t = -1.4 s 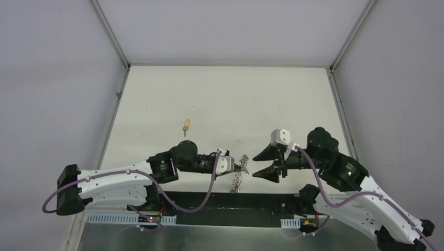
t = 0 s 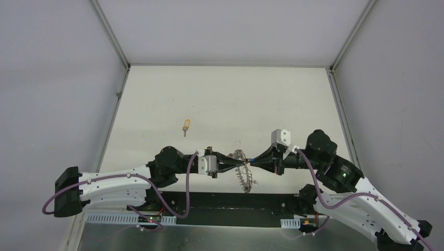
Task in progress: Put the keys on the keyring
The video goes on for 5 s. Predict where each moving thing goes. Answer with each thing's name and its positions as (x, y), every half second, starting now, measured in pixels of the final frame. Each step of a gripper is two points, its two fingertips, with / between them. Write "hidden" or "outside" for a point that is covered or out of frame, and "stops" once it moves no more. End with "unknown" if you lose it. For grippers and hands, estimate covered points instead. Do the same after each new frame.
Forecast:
large metal keyring with tagged keys: (241, 170) (242, 170) (243, 170) (243, 171) (243, 172) (243, 172) (243, 172) (241, 177) (246, 179) stops
robot's left gripper: (244, 163)/(244, 163) (244, 164)/(244, 164) (243, 163)/(243, 163) (243, 163)/(243, 163) (243, 163)/(243, 163) (243, 163)/(243, 163) (243, 163)/(243, 163) (240, 158)/(241, 166) (239, 164)/(239, 173) (243, 167)/(243, 175) (247, 171)/(246, 177)
robot's right gripper: (249, 163)/(249, 163) (250, 165)/(250, 165) (251, 170)/(253, 159) (249, 166)/(250, 153) (246, 167)/(246, 159) (244, 168)/(244, 163) (243, 163)/(243, 163) (244, 168)/(244, 168) (249, 172)/(249, 172) stops

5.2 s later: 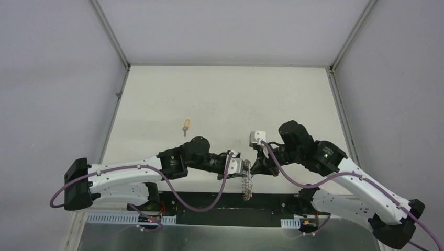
robot's left gripper: (248, 171)/(248, 175) (249, 172)/(249, 172) (245, 168)/(245, 168) (246, 165)/(246, 165) (247, 166)/(247, 166) (246, 166)/(246, 166) (246, 166)/(246, 166) (246, 166)/(246, 166) (246, 166)/(246, 166) (244, 165)/(244, 168) (244, 160)/(244, 169)
robot's right gripper: (250, 172)/(250, 172) (250, 172)/(250, 172) (253, 175)/(254, 159) (250, 170)/(250, 164) (250, 167)/(250, 167) (251, 170)/(251, 170) (251, 175)/(251, 163) (247, 169)/(247, 161) (245, 170)/(245, 166) (246, 169)/(246, 169) (249, 171)/(249, 171)

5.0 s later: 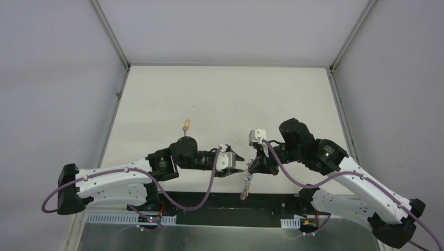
large metal keyring with tagged keys: (248, 180) (246, 179) (246, 178) (247, 173) (243, 156) (239, 146) (238, 148) (239, 155) (250, 145) (246, 149) (238, 154)
robot's left gripper: (244, 161)/(244, 169) (249, 168)/(248, 175) (250, 173)/(250, 173) (250, 170)/(250, 170) (245, 150)/(245, 150) (241, 145)/(241, 145) (239, 145)/(239, 145) (240, 143)/(240, 143) (252, 134)/(252, 134) (240, 142)/(240, 142) (226, 150)/(226, 150)
robot's right gripper: (249, 171)/(249, 171) (250, 173)/(250, 173) (250, 173)/(250, 173) (250, 171)/(253, 157) (247, 163)/(251, 152) (243, 153)/(244, 147) (243, 154)/(243, 154) (244, 164)/(250, 147) (246, 164)/(253, 146) (243, 156)/(255, 145) (245, 153)/(259, 147)

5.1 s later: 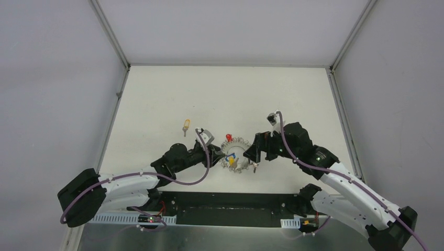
large metal keyring with tagged keys: (236, 155) (235, 155) (236, 155) (236, 155) (235, 155) (235, 155) (236, 153) (246, 160) (242, 162) (242, 160) (244, 163)
robot's left gripper: (220, 148)/(224, 153) (201, 151)/(217, 156) (208, 158)/(226, 160) (214, 162)/(230, 161) (216, 156)/(231, 156) (216, 155)/(230, 154) (214, 150)/(228, 151) (227, 143)/(233, 152) (238, 146)/(239, 152) (241, 150)/(241, 154) (243, 151)/(243, 155)
robot's right gripper: (244, 153)/(258, 149) (244, 156)/(259, 157) (243, 160)/(253, 163) (246, 172)/(250, 173) (244, 169)/(247, 170) (245, 168)/(245, 168) (244, 159)/(244, 159) (249, 151)/(249, 151) (244, 152)/(244, 152) stops

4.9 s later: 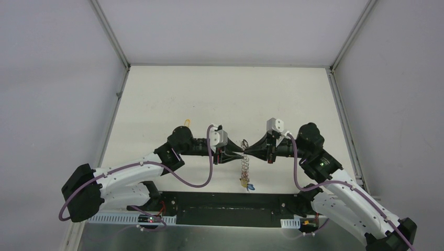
large metal keyring with tagged keys: (245, 164) (241, 160) (243, 163) (242, 161) (243, 163) (240, 162) (236, 160) (232, 158) (228, 162) (232, 162) (233, 161)
robot's left gripper: (243, 151)/(243, 156) (242, 150)/(243, 152) (242, 152)/(242, 152) (242, 152)/(242, 152) (242, 151)/(242, 152) (241, 153)/(241, 153) (236, 146)/(236, 146) (232, 149)/(232, 149) (230, 152)/(230, 152) (227, 145)/(227, 153) (234, 147)/(234, 151)
robot's right gripper: (243, 151)/(243, 151) (243, 152)/(243, 152) (243, 152)/(243, 152) (243, 152)/(243, 152) (243, 153)/(243, 153) (243, 158)/(243, 148) (241, 157)/(241, 145) (234, 153)/(234, 148) (229, 154)/(229, 154) (232, 152)/(232, 152) (235, 153)/(235, 153)

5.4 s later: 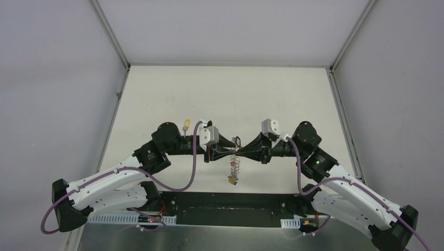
robot's right gripper: (235, 153)/(235, 153) (235, 152)/(235, 152) (235, 152)/(235, 152) (236, 156)/(237, 144) (234, 157)/(235, 145) (232, 155)/(232, 148) (231, 152)/(231, 151) (231, 151)/(231, 151) stops

